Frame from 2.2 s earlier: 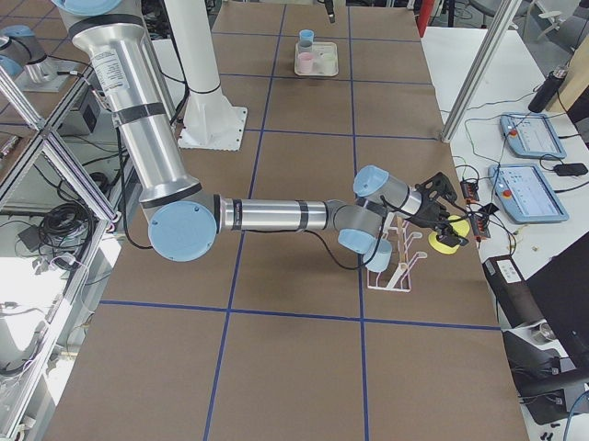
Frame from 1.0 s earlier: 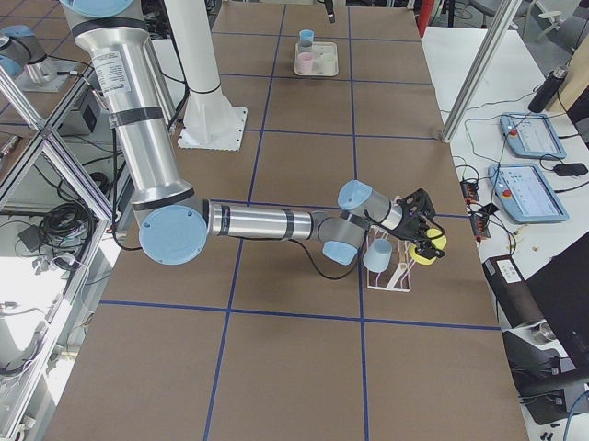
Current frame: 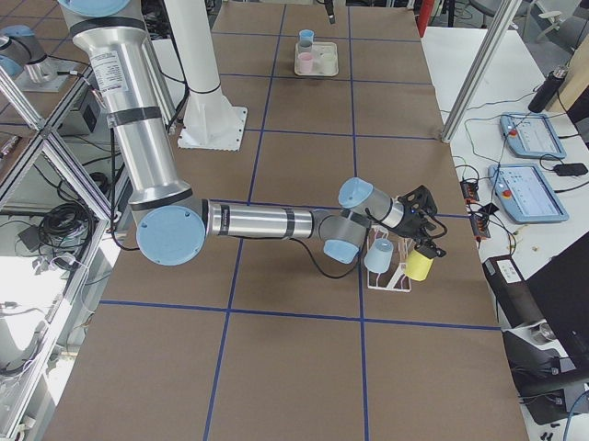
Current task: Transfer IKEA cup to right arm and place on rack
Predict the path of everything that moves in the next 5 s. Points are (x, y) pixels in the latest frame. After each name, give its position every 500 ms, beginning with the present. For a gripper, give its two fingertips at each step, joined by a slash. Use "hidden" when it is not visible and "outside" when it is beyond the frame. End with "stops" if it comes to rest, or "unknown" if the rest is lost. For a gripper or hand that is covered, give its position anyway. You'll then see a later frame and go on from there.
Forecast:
white cup: (327, 63) (327, 63) (327, 63) (327, 63) (327, 63) (327, 63) (339, 44) (350, 27) (356, 25) (362, 24) (360, 23)
robot's left gripper: (332, 17)/(332, 23) (332, 27)/(332, 34) (333, 36)/(334, 43) (330, 48)/(330, 55) (328, 55)/(328, 60) (326, 56)/(326, 56) (331, 37)/(331, 37) (351, 19)/(351, 19) (362, 18)/(362, 18) (359, 29)/(360, 28) (353, 20)/(354, 20)
robot's right gripper: (434, 231)/(443, 255) (438, 199)/(448, 225) (436, 161)/(441, 190) (428, 140)/(431, 170) (422, 129)/(425, 159) (419, 121)/(422, 151) (417, 116)/(419, 146) (400, 95)/(401, 124) (381, 75)/(380, 103) (368, 55)/(364, 83) (356, 31)/(351, 59)

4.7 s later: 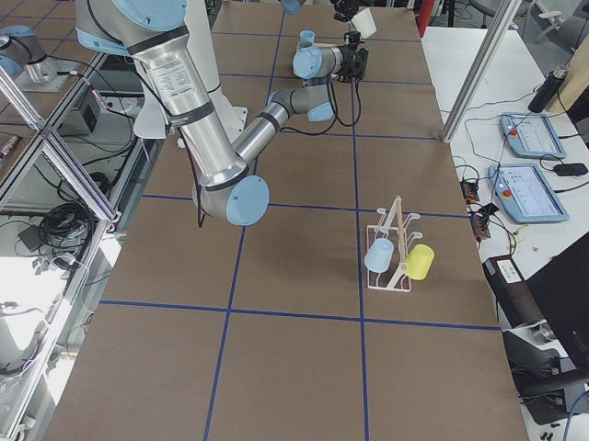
white cup: (364, 23) (357, 23) (350, 22) (344, 24) (341, 28) (339, 32) (338, 35) (339, 34) (343, 32) (348, 29) (369, 46)
robot's left gripper: (357, 26)/(357, 26) (350, 17)/(350, 16) (341, 24)/(342, 23) (335, 31)/(335, 30) (332, 36)/(333, 35) (330, 38)/(330, 38) (327, 40)/(327, 40) (326, 41)/(326, 40) (319, 45)/(330, 31) (311, 38)/(325, 16) (306, 36)/(317, 15)
robot's right gripper: (363, 43)/(358, 71) (350, 26)/(345, 52) (344, 18)/(339, 44) (343, 19)/(338, 45) (341, 20)/(337, 46) (344, 21)/(339, 46) (345, 22)/(340, 48) (346, 24)/(342, 44) (348, 23)/(345, 42) (362, 20)/(358, 40) (384, 37)/(381, 58)

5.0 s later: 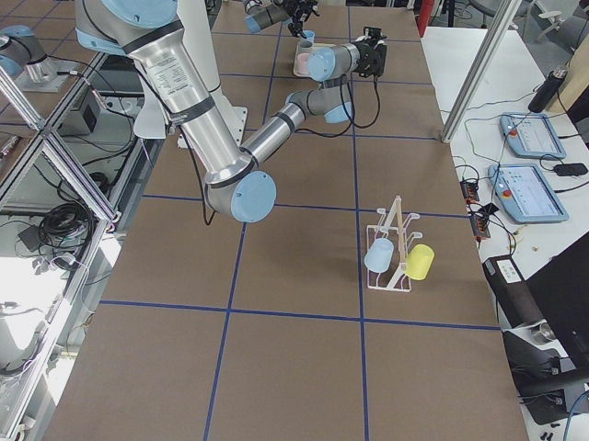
white cup: (370, 47) (389, 109) (396, 157) (393, 192) (390, 211) (388, 211) (385, 211) (385, 212) (386, 212) (388, 214) (388, 217)
robot's left gripper: (306, 36)/(317, 15) (314, 28)/(321, 12) (317, 21)/(321, 10) (318, 15)/(320, 9) stops
robot's right gripper: (385, 39)/(382, 59) (403, 95)/(403, 116) (416, 151)/(418, 171) (412, 189)/(415, 206) (402, 198)/(404, 215) (396, 196)/(399, 212) (396, 196)/(399, 212) (396, 201)/(400, 216) (401, 201)/(404, 216) (401, 201)/(404, 216) (402, 205)/(404, 221)

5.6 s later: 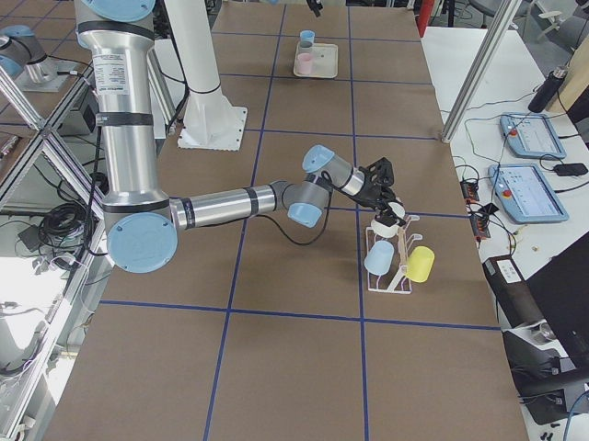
white cup: (388, 220) (387, 222) (387, 223) (387, 225) (386, 227) (386, 230) (386, 232) (386, 234) (386, 236) stops
robot's right gripper: (401, 208)/(404, 224) (402, 208)/(405, 223) (401, 212)/(404, 228) (401, 214)/(404, 229) (402, 217)/(404, 232) (403, 219)/(405, 234) (403, 222)/(404, 238) (403, 223)/(404, 239) (401, 226)/(403, 242) (401, 224)/(402, 242) (401, 211)/(404, 233)

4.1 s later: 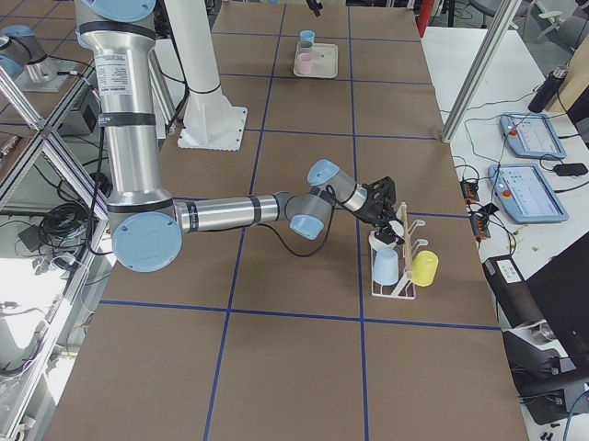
robot's left gripper: (318, 15)/(320, 9) (318, 15)/(320, 9) (318, 15)/(319, 9) (317, 8)/(317, 5) outside/(313, 3) (312, 3)/(307, 10) (313, 12)/(308, 19) (315, 18)/(309, 25) (312, 23)/(306, 30) (311, 29)/(306, 34) (308, 35)/(308, 35)
robot's right gripper: (401, 227)/(402, 242) (400, 221)/(402, 241) (402, 206)/(405, 229) (400, 179)/(404, 205) (382, 145)/(386, 172) (378, 129)/(380, 157) stops

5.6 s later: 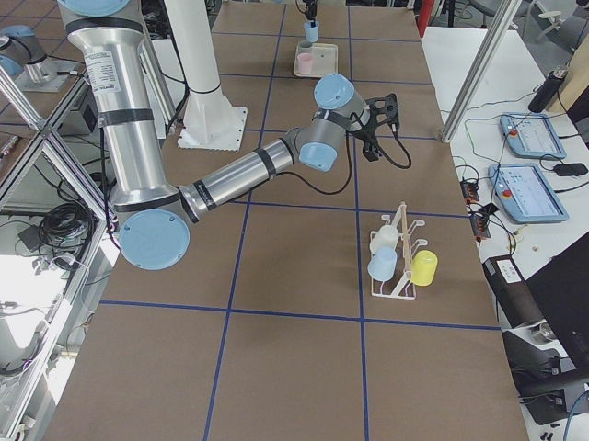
light blue cup: (311, 31) (339, 11) hidden hidden hidden (371, 5) (366, 9) (360, 15) (351, 25) (347, 30) (343, 34)
robot's left gripper: (313, 26)/(313, 26) (338, 2)/(338, 2) outside outside outside (366, 7)/(366, 6) (360, 9)/(361, 9) (352, 25)/(352, 24) (341, 35)/(341, 35) (336, 38)/(336, 38) (334, 42)/(335, 40)
robot's right gripper: (377, 127)/(379, 155) (378, 124)/(380, 152) (380, 113)/(383, 141) (388, 84)/(389, 113) (389, 54)/(387, 84) (373, 34)/(369, 63) (360, 21)/(355, 49) (357, 18)/(351, 44) (355, 20)/(349, 46) stops

